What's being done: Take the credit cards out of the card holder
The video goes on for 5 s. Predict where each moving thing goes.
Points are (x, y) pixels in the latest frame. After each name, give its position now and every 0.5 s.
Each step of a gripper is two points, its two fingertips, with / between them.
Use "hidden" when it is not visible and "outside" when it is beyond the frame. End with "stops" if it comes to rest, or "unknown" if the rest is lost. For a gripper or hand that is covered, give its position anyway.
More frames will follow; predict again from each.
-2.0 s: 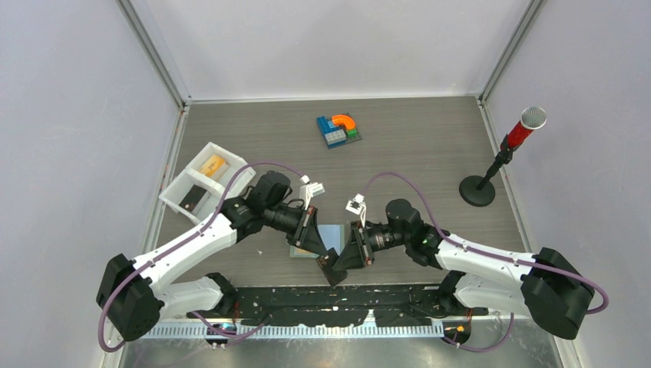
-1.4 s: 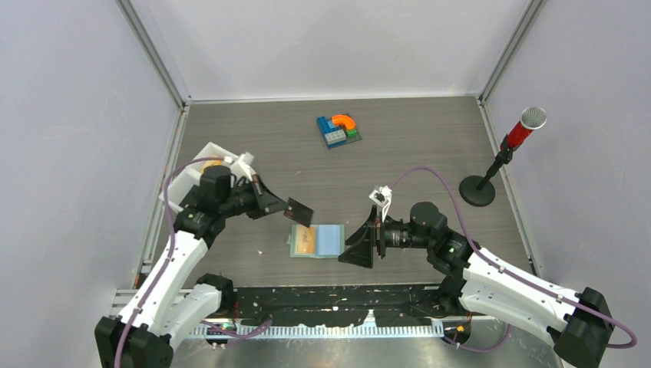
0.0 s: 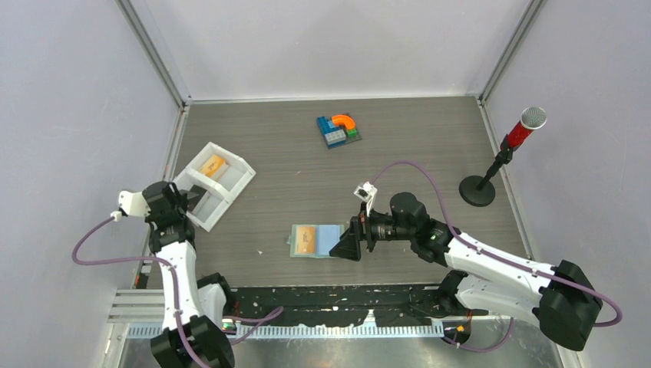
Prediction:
robot's left gripper: (175, 197)/(175, 197) (173, 190)/(173, 190) (182, 189)/(182, 188) (183, 190)/(183, 190) (180, 195)/(183, 189) (177, 189)/(182, 179) (213, 200)/(220, 192) (248, 230)/(258, 223) (262, 227)/(273, 220) (276, 225)/(288, 220) (285, 231)/(297, 226)
robot's right gripper: (330, 252)/(340, 238) (328, 251)/(338, 236) (326, 249)/(336, 234) (327, 249)/(336, 234) (328, 250)/(338, 235) (328, 247)/(339, 233) (330, 241)/(347, 235) (330, 240)/(345, 237) (323, 233)/(333, 232) (304, 223)/(312, 223) (308, 232)/(314, 232)

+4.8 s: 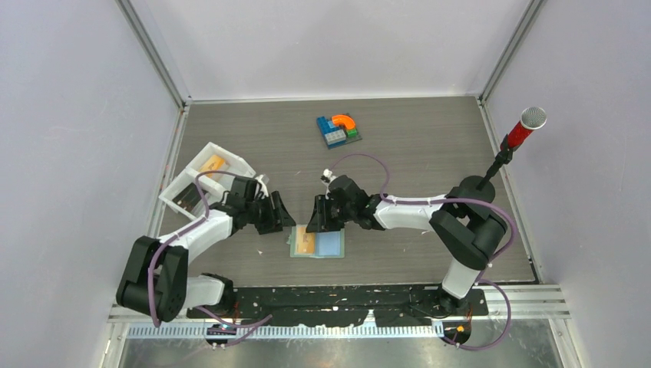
robot's left gripper: (283, 228)/(295, 223) (293, 232)/(303, 228) (298, 233)/(299, 232) (298, 235)/(298, 235) (297, 234)/(297, 234) (297, 236)/(297, 236) stops
robot's right gripper: (307, 231)/(314, 230) (312, 236)/(319, 236) (314, 236)/(320, 236) (314, 235)/(321, 235) (320, 232)/(320, 232) (324, 227)/(324, 227) (320, 234)/(326, 233) stops

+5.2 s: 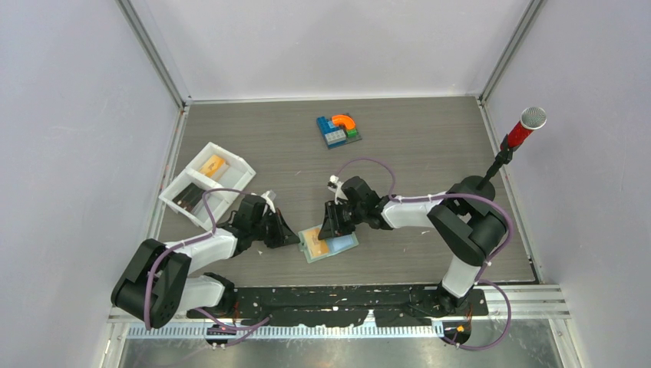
robot's left gripper: (298, 240)/(299, 239) (298, 240)/(298, 240) (297, 236)/(298, 236) (295, 235)/(307, 232) (297, 243)/(313, 240) (305, 238)/(310, 237) (305, 240)/(306, 240) stops
robot's right gripper: (319, 238)/(324, 237) (320, 237)/(322, 237) (333, 231)/(334, 231) (332, 230)/(334, 230) (330, 232)/(337, 231) (325, 228)/(333, 228) (327, 232)/(334, 231) (325, 236)/(332, 235) (323, 238)/(328, 237) (326, 239)/(327, 239) (329, 240)/(330, 240)

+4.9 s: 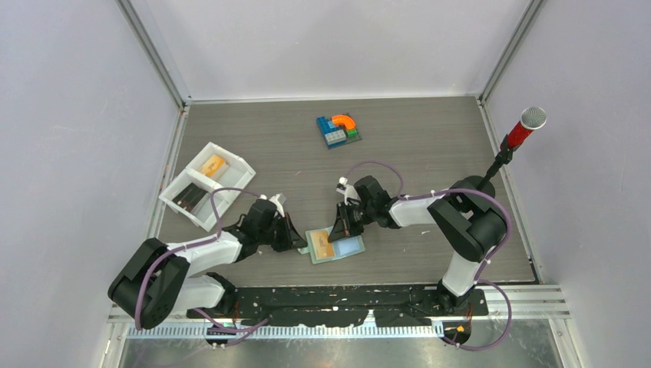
robot's left gripper: (305, 244)/(305, 244) (305, 244)/(305, 244) (297, 247)/(305, 244) (301, 242)/(308, 241) (307, 244)/(307, 244) (308, 244)/(308, 244) (305, 245)/(306, 245) (305, 245)/(306, 245) (305, 245)/(306, 245) (309, 234)/(311, 233) (319, 235)/(320, 235)

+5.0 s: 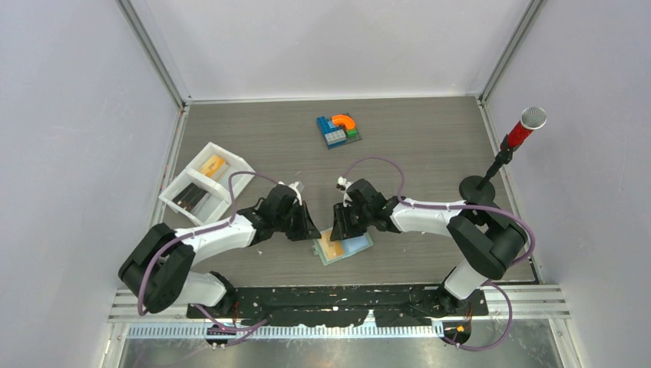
orange credit card: (331, 244) (332, 243) (334, 243) (338, 241) (340, 240) (348, 233) (355, 211) (361, 197) (368, 188) (376, 184) (367, 178)
robot's left gripper: (319, 235)/(320, 235) (321, 239)/(322, 239) (322, 239)/(322, 239) (322, 238)/(323, 238) (323, 238)/(323, 238) (323, 238)/(323, 237) (324, 218)/(334, 216) (332, 208)/(341, 205) (353, 195)/(357, 190) (363, 189)/(365, 185) (365, 187)/(365, 187)
robot's right gripper: (331, 239)/(338, 237) (333, 237)/(339, 237) (338, 235)/(339, 235) (341, 234)/(343, 234) (344, 233)/(344, 233) (354, 226)/(354, 226) (363, 207)/(364, 207) (373, 190)/(373, 190) (377, 191)/(377, 191) (388, 185)/(388, 185) (387, 186)/(387, 187)

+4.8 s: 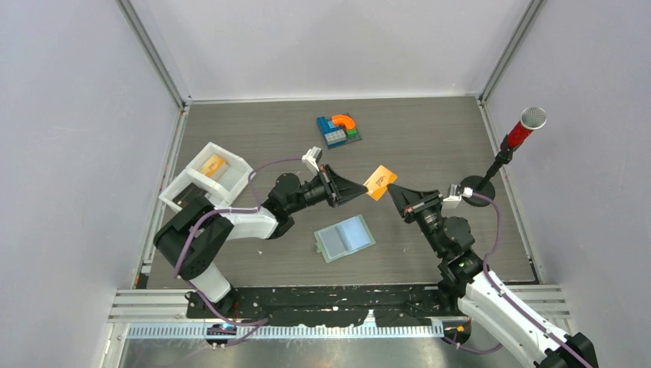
orange credit card: (379, 182) (352, 173) (296, 159) (230, 161) (214, 163) stops
robot's left gripper: (367, 188)/(367, 187) (343, 177)/(343, 177) (274, 160)/(275, 160) (213, 160)/(214, 159) (205, 159)/(205, 159) (203, 157)/(204, 157) (204, 160)/(204, 159) (197, 163)/(201, 160) (196, 164)/(201, 160) (235, 151)/(243, 147) (287, 209)/(298, 208)
robot's right gripper: (389, 185)/(389, 186) (380, 191)/(382, 197) (367, 206)/(375, 208) (362, 218)/(371, 215) (360, 219)/(370, 216) (359, 216)/(370, 212) (360, 214)/(371, 211) (359, 213)/(371, 210) (360, 213)/(373, 210) (361, 220)/(376, 220) (360, 225)/(376, 226)

